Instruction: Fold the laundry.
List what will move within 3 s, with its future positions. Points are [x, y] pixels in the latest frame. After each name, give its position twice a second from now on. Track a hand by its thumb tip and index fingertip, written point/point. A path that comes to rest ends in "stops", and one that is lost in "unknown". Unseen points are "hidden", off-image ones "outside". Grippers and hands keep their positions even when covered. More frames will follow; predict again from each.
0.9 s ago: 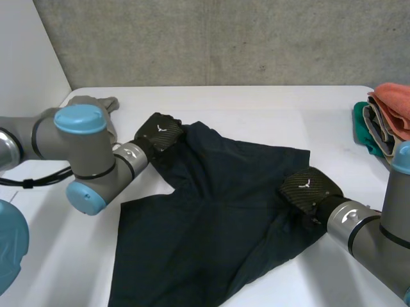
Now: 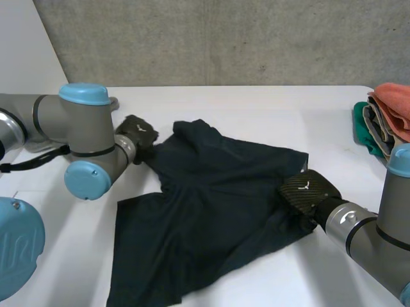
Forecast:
dark navy shorts: [199, 209] [198, 202] [198, 196] [199, 191] [200, 188] [214, 216] [214, 205]
left gloved robot hand: [147, 153]/[154, 144] [136, 196]/[146, 173] [124, 239]/[138, 202] [117, 260]/[133, 219] [119, 248]/[133, 219] [129, 274]/[150, 249] [131, 211]/[148, 194]
right gloved robot hand: [292, 214]/[281, 200] [287, 197]/[278, 182] [282, 180]/[275, 165] [281, 170]/[275, 155] [285, 171]/[280, 156] [308, 236]/[302, 221] [312, 224]/[295, 171]

